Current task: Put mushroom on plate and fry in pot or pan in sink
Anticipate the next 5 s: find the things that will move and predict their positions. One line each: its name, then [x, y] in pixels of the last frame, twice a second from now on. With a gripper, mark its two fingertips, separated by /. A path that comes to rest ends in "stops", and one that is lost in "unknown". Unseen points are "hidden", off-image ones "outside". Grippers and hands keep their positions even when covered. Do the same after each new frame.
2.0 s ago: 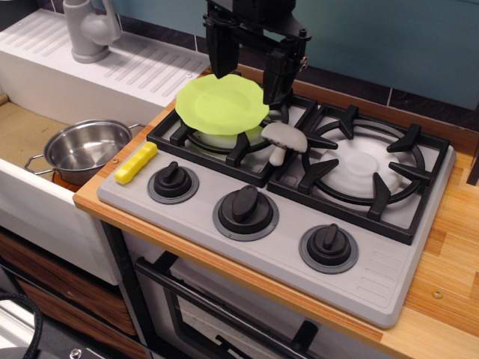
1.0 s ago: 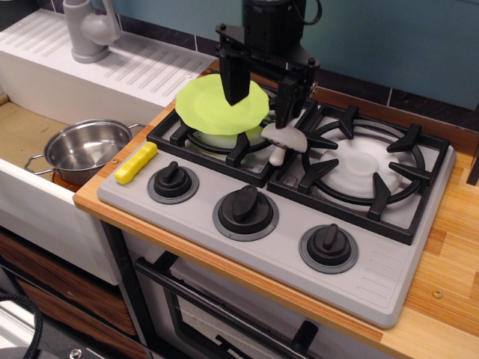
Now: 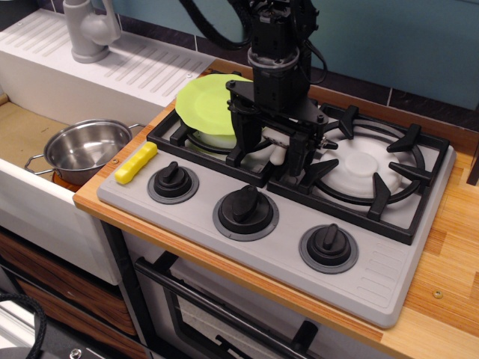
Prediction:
white toy mushroom: [284, 141] [282, 143] [280, 144] [257, 142] [229, 112] [231, 64] [219, 54] [219, 73] [229, 93] [250, 95] [249, 95]
black robot gripper: [248, 151]/[294, 174] [257, 146]/[298, 167] [266, 141]/[301, 160] [245, 141]/[279, 162] [216, 116]/[252, 136] [221, 68]/[252, 87] [213, 60]/[238, 74] [211, 74]/[238, 90] [209, 83]/[240, 102] [206, 69]/[240, 90] [195, 45]/[228, 67]

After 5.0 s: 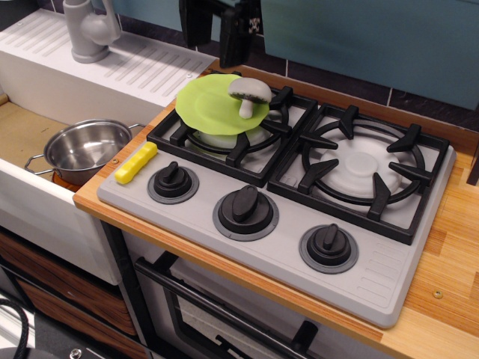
yellow crinkle-cut fry: [135, 163] [135, 163] [135, 163] [135, 163] [135, 163] [135, 163] [135, 163] [135, 163] [135, 163] [129, 160] [110, 156]
black robot gripper: [195, 45]/[228, 67] [185, 47]/[218, 69] [135, 60]/[171, 85] [101, 87]/[140, 113] [91, 116]/[132, 141] [101, 132]/[140, 157] [103, 138]/[142, 162] [108, 148]/[147, 170] [109, 159]/[147, 179] [120, 157]/[139, 168] [106, 154]/[121, 163]

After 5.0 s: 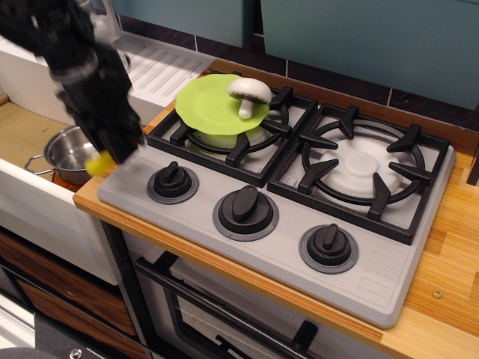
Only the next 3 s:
yellow crinkle-cut fry: [110, 156] [100, 140] [89, 123] [89, 126] [94, 142] [97, 153] [88, 149]
black robot gripper: [106, 154]/[121, 163] [96, 138]/[110, 147] [86, 122]/[99, 131] [81, 122]/[97, 132] [81, 134]/[99, 144] [78, 138]/[100, 150] [65, 111]/[96, 129]

